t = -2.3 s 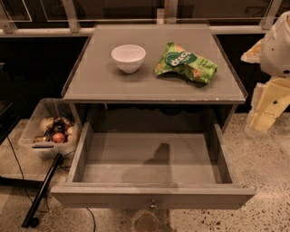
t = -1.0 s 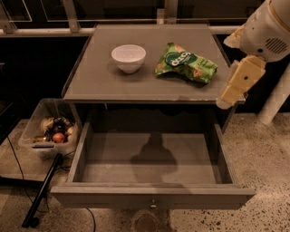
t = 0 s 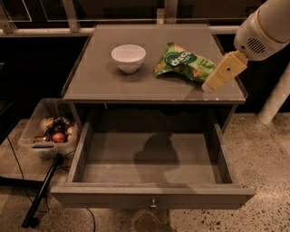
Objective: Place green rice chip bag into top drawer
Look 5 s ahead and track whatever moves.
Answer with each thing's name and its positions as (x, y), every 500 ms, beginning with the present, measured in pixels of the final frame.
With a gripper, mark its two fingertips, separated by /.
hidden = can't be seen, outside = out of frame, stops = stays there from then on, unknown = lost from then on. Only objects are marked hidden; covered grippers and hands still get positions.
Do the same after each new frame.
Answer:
robot gripper with yellow fingers: (206, 89)/(236, 37) (200, 87)/(228, 33) (192, 84)/(217, 29) (187, 81)/(208, 29) (185, 78)/(204, 29) (181, 76)/(199, 33) (180, 80)/(197, 40) (179, 84)/(196, 47) (177, 87)/(193, 51) (178, 82)/(188, 58) (179, 77)/(185, 63)

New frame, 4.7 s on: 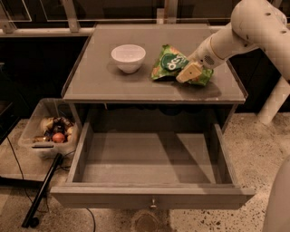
green rice chip bag: (181, 68) (180, 67) (181, 65) (183, 64) (191, 63) (199, 62) (207, 66) (213, 76) (203, 97) (185, 123) (172, 135)
robot gripper with yellow fingers: (179, 80)/(186, 60) (180, 76)/(185, 64) (181, 73)/(184, 65) (184, 71)/(187, 64) (193, 70)/(196, 61) (201, 68)/(205, 58) (210, 74)/(214, 62) (216, 84)/(221, 72) (207, 105)/(211, 93) (189, 131)/(192, 120) (176, 143)/(179, 132)

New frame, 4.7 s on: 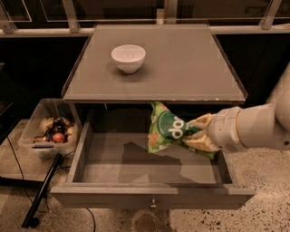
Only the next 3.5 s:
green rice chip bag: (179, 132) (169, 137) (158, 142) (157, 149) (156, 151) (156, 153) (155, 155) (155, 157)
robot gripper with yellow fingers: (183, 140)/(186, 129) (172, 145)/(175, 134) (161, 149)/(164, 140) (159, 155)/(162, 146) (159, 158)/(162, 148) (158, 160)/(162, 148) (156, 165)/(162, 147) (156, 175)/(167, 138)

